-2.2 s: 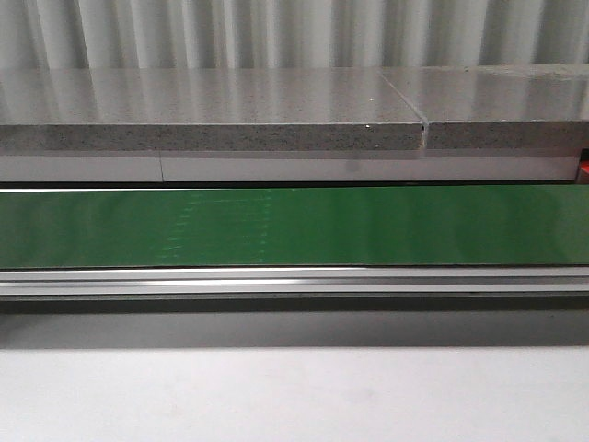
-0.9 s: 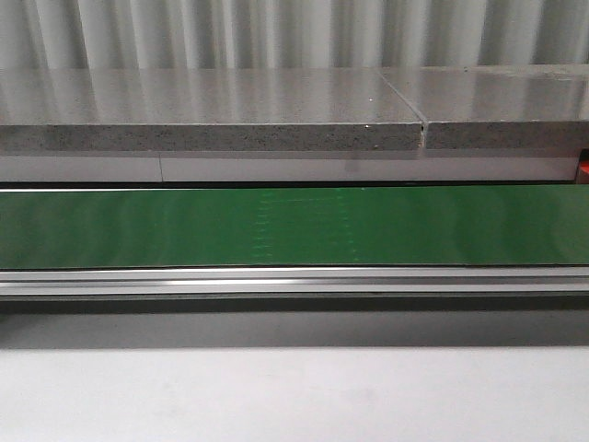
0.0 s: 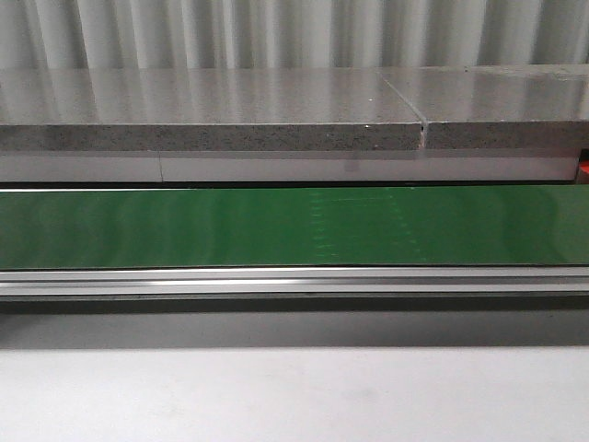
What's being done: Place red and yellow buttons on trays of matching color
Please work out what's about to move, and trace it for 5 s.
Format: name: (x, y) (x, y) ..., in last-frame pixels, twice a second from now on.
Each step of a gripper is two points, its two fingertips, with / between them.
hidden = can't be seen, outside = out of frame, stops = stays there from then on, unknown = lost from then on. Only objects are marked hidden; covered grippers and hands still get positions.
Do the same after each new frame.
red mushroom push button: hidden hidden hidden (2, 232) (7, 215) (28, 206) (63, 204) (99, 203) (140, 203) (176, 203) (212, 203)

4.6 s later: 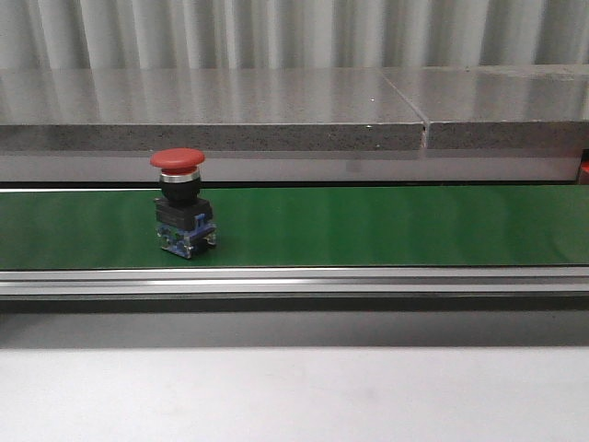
red mushroom push button: (183, 203) (219, 203) (255, 202) (288, 202) (324, 202) (359, 201) (398, 201) (438, 201) (476, 200) (510, 196) (527, 184)
yellow mushroom push button: hidden hidden hidden hidden hidden (5, 211) (19, 195) (52, 192) (85, 192) (119, 191) (153, 191)
black robot gripper: outside outside outside outside outside outside outside outside (527, 106)/(583, 101) (473, 166)/(557, 158) (491, 166)/(559, 147)

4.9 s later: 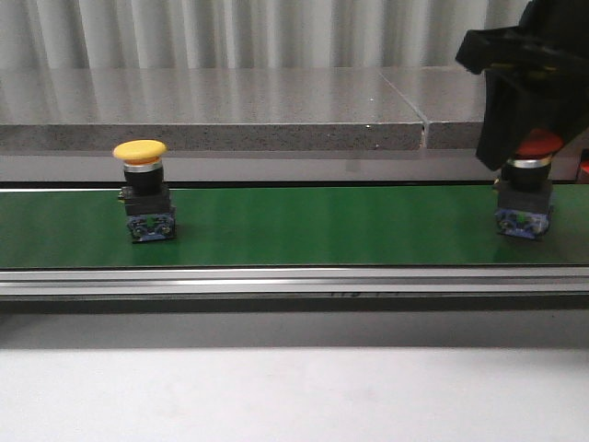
yellow mushroom push button: (146, 191) (181, 190) (215, 190) (249, 190) (283, 190) (317, 189) (350, 189) (386, 188) (421, 188) (458, 188) (491, 187)
black robot gripper: (491, 166)/(559, 147) outside outside outside outside outside outside outside outside outside (506, 138)/(580, 148)

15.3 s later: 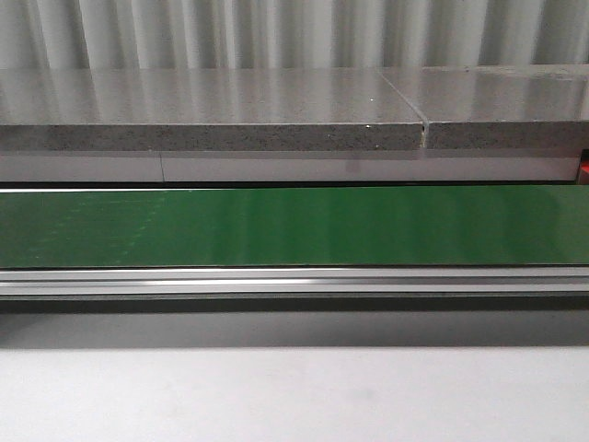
red mushroom push button with yellow tab: hidden hidden hidden hidden hidden hidden (23, 180) (52, 178) (84, 177) (116, 177) (148, 176)

